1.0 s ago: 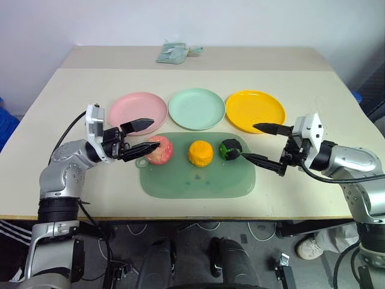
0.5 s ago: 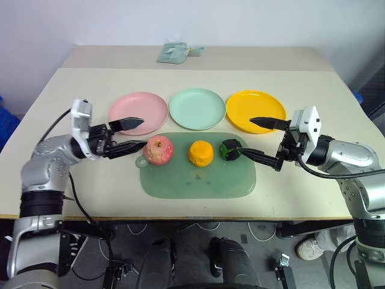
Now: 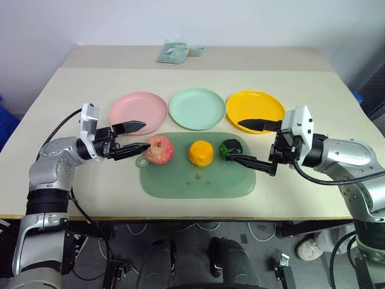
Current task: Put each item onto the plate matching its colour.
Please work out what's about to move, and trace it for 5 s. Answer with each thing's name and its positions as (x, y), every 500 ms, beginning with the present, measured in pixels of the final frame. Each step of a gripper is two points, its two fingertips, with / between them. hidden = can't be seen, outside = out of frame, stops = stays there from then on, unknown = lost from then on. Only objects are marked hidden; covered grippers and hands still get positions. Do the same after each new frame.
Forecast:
pink-red apple: (159, 150) (159, 150) (159, 150) (159, 150) (159, 134) (140, 104) (133, 108) (131, 109) (129, 110) stops
left gripper: (146, 124)/(151, 144) (158, 128)/(162, 149) (165, 131)/(169, 153) (165, 135)/(169, 158) (161, 117)/(170, 134) (137, 91)/(153, 99) (130, 85)/(150, 96) (139, 87)/(153, 104) (143, 104)/(151, 124) (147, 121)/(148, 145) (143, 129)/(145, 154)
right gripper: (238, 123)/(227, 155) (241, 132)/(230, 165) (242, 130)/(231, 164) (241, 131)/(230, 164) (248, 104)/(231, 134) (242, 96)/(221, 120) (241, 98)/(220, 122) (227, 110)/(209, 136) (211, 117)/(196, 144) (196, 125)/(183, 151) (196, 135)/(185, 159)

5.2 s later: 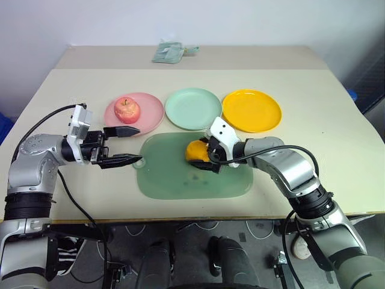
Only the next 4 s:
yellow clay lump: (198, 153) (221, 128) (244, 104) (248, 112) (248, 112) (248, 112) (247, 112) (247, 112) (250, 113)
green and black ball: hidden hidden (226, 149) (227, 149) (227, 149) (224, 149) (206, 133) (188, 122) (181, 115)
left gripper: (141, 131)/(143, 157) (140, 118)/(147, 141) (140, 107)/(151, 127) (142, 113)/(149, 136) (145, 120)/(149, 143) (144, 120)/(147, 144) (143, 116)/(149, 138) (145, 113)/(151, 135) (156, 117)/(161, 140)
right gripper: (198, 140)/(187, 161) (223, 118)/(211, 134) (242, 95)/(228, 107) (228, 106)/(213, 125) (226, 136)/(219, 157) (217, 140)/(217, 154) (221, 125)/(217, 145) (230, 115)/(221, 141) (248, 119)/(236, 151)

